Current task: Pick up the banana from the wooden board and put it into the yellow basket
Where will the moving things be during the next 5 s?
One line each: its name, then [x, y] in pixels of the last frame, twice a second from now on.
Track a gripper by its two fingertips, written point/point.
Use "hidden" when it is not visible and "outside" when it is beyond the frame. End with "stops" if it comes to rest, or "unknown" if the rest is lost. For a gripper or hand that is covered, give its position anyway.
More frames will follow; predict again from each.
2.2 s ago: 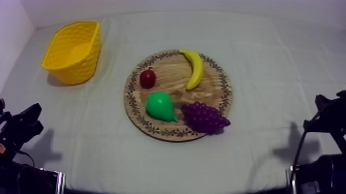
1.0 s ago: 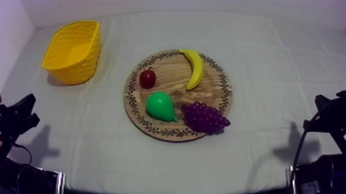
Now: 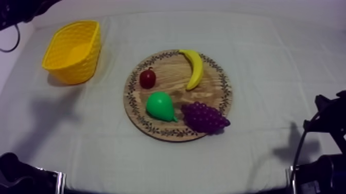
robot's left gripper: outside outside [144, 17]/[144, 17] [162, 28]/[162, 28] [165, 37]/[186, 39] [163, 40]/[197, 44] [168, 49]/[197, 54] [183, 63]/[209, 68] [185, 67]/[209, 71] [188, 73]/[205, 76] [190, 74]/[202, 75]

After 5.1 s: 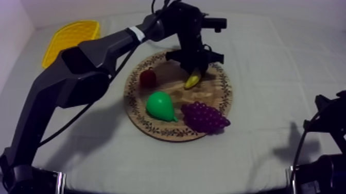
yellow banana: [195, 69] [157, 30] [89, 2] [58, 33] [65, 46] [72, 53] [72, 55] stops
robot's left gripper: [190, 73]/[202, 75] [167, 38]/[179, 40] [88, 4]/[101, 2] [56, 35]/[67, 32] [65, 50]/[75, 47] [73, 54]/[83, 52] [72, 51]/[84, 48] [70, 41]/[78, 39] [57, 32]/[57, 31] [34, 65]/[34, 65] [39, 101]/[39, 101]

